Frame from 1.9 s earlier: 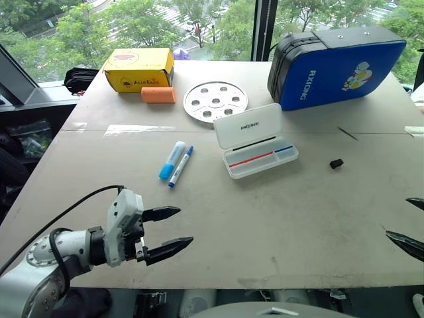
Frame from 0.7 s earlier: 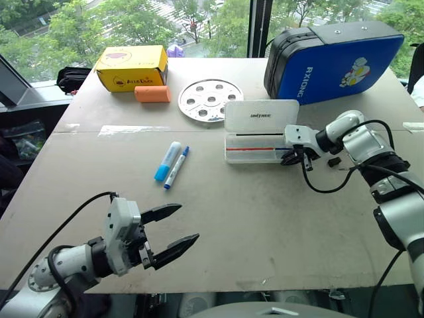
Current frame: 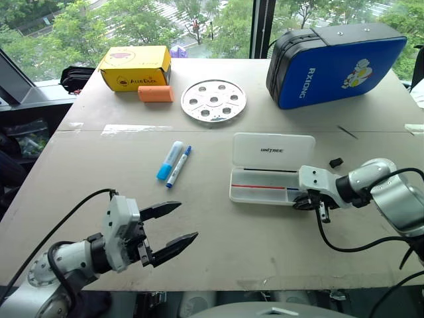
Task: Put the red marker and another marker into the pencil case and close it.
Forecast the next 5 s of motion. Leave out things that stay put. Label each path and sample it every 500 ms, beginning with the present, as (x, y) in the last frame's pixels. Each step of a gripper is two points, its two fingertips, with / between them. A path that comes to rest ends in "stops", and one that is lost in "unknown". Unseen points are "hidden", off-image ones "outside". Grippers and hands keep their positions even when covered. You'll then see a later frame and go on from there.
white marker with blue cap: (179, 167) (179, 167) (196, 170) (227, 178) (233, 180) (233, 180) (233, 180) (233, 180) (224, 180) (209, 178) (214, 176)
left gripper: (182, 203)/(198, 233) (177, 196)/(198, 217) (180, 177)/(204, 182) (191, 166)/(206, 168) (201, 165)/(215, 169) (211, 167)/(230, 172) (216, 167)/(237, 172) (219, 168)/(238, 174) (215, 171)/(231, 175) (211, 170)/(216, 174) (218, 168)/(223, 172)
right gripper: (293, 200)/(292, 206) (297, 184)/(297, 212) (304, 180)/(299, 224) (314, 184)/(305, 232) (317, 187)/(308, 235) (320, 189)/(311, 236) (321, 189)/(312, 237) (322, 189)/(312, 237) (322, 189)/(311, 236) (321, 188)/(311, 236) (323, 192)/(312, 239)

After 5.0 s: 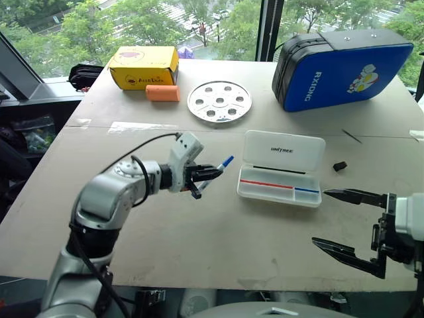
white marker with blue cap: (214, 176) (267, 165) (270, 168) (273, 171) (274, 172) (274, 172) (272, 172) stops
light blue highlighter: hidden hidden hidden (173, 160) (191, 161) (229, 167) (256, 179) (262, 190) stops
left gripper: (218, 168)/(223, 172) (270, 161)/(273, 168) (234, 155)/(241, 162) (198, 149)/(210, 155) (193, 152)/(205, 159) (231, 159)/(237, 169) (259, 172)/(261, 184) (264, 174)/(266, 193) (247, 173)/(251, 202) (229, 195)/(235, 231) (227, 187)/(235, 221)
right gripper: (323, 192)/(312, 239) (374, 207)/(350, 247) (366, 200)/(344, 240) (358, 192)/(337, 234) (355, 189)/(335, 230) (366, 200)/(344, 238) (378, 213)/(352, 251) (379, 213)/(352, 250) (364, 175)/(342, 203) (337, 144)/(329, 169) (333, 158)/(333, 163)

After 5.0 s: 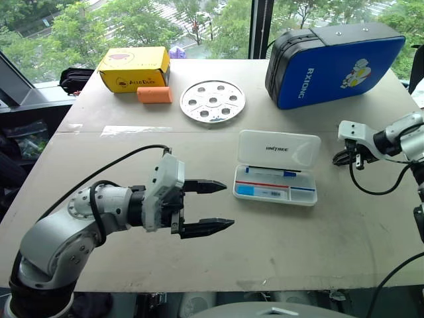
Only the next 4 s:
translucent white pencil case: (278, 168) (278, 168) (278, 168) (278, 168) (273, 167) (273, 167) (273, 167) (273, 178) (274, 185)
small black eraser: (338, 161) (346, 166) (338, 169) (331, 172) (304, 185) (299, 190) (295, 195) hidden hidden
left gripper: (227, 187)/(235, 221) (231, 190)/(236, 225) (228, 191)/(234, 225) (226, 192)/(233, 226) (220, 195)/(226, 229) (214, 195)/(221, 228) (209, 195)/(217, 228) (209, 187)/(217, 221) (211, 189)/(219, 223)
right gripper: (333, 158)/(333, 163) (344, 160)/(341, 172) (336, 165)/(335, 175) (327, 170)/(329, 178) (305, 162)/(309, 170) (306, 144)/(309, 149) (307, 126)/(309, 128) (286, 160)/(287, 164) (280, 185)/(280, 190)

